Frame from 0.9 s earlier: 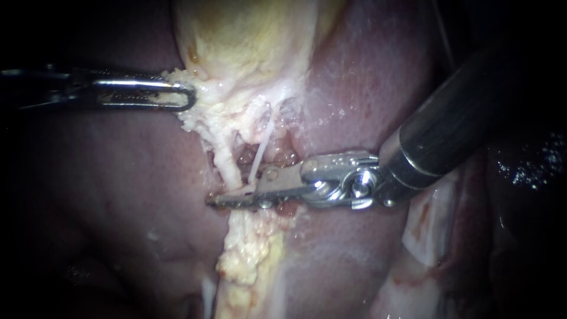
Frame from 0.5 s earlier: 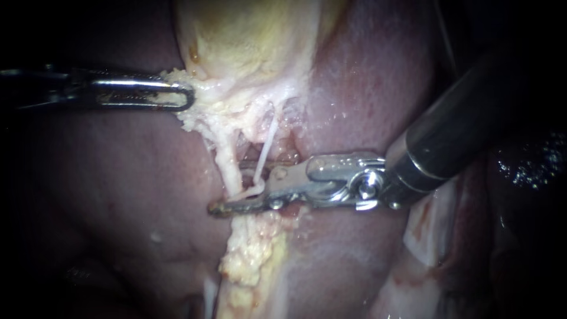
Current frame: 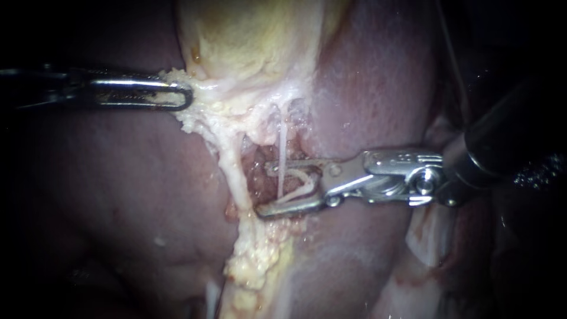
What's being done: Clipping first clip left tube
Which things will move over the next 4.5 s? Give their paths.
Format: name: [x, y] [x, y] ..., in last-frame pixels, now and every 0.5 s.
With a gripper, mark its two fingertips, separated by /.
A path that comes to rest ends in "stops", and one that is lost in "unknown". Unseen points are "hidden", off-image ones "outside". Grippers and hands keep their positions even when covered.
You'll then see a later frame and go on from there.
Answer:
white surgical clip: [293, 185] [320, 194] [314, 209] [293, 209] [274, 219] [242, 227] [223, 222] [223, 234] [220, 236] [217, 238]
thick white tube (cystic duct): [236, 180] [235, 180] [235, 180] [235, 180] [234, 180] [230, 180] [224, 181] [220, 191] stops
right gripper: [267, 167]/[257, 212] [290, 175]/[289, 223] [281, 193]/[285, 243] [261, 192]/[264, 238] [245, 205]/[250, 250] [207, 212]/[216, 258] [190, 200]/[195, 250] [188, 215]/[192, 264] [187, 225]/[189, 258] [186, 235]/[186, 252]

